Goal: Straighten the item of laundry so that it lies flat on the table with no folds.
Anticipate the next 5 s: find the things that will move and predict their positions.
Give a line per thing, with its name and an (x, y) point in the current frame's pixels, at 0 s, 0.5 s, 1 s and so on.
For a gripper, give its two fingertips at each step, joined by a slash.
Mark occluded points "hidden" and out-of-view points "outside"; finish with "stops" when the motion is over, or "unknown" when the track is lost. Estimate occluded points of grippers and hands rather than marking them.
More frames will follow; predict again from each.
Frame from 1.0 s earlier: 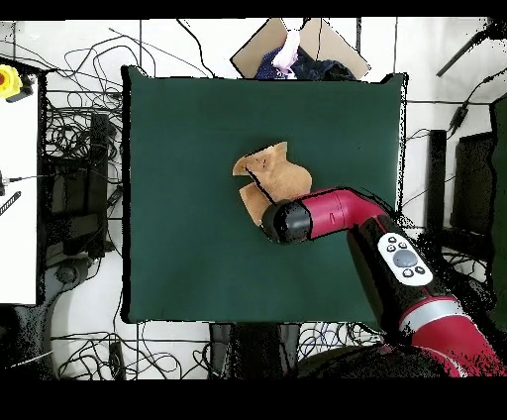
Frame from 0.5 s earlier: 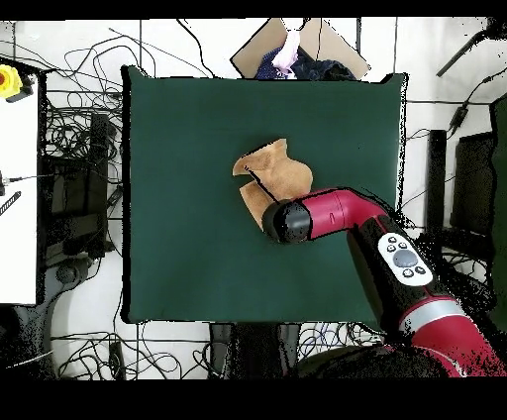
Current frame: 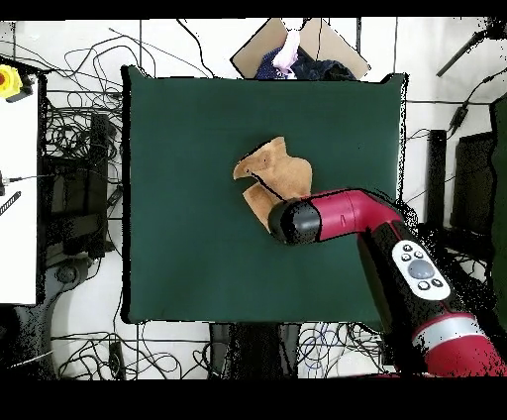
gripper: (283, 225)/(291, 213) (291, 211)/(302, 199) (299, 185)/(312, 173) (302, 135)/(318, 125) (294, 85)/(312, 84) (275, 73)/(291, 79) (274, 97)/(288, 104) (282, 110)/(294, 120) (288, 120)/(296, 132) (296, 127)/(304, 138) (305, 121)/(318, 127)

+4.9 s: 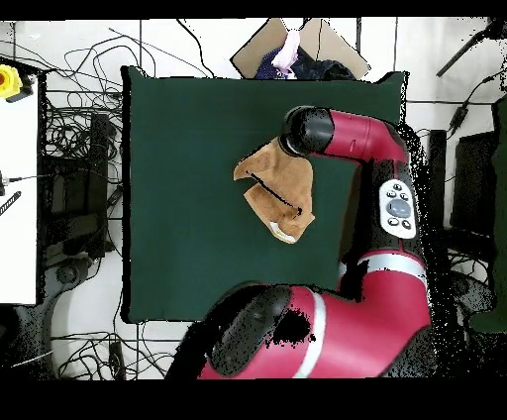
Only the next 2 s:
gripper: (301, 123)/(312, 133) (304, 123)/(319, 122) (296, 127)/(305, 114) (283, 167)/(287, 153) (255, 208)/(256, 194)

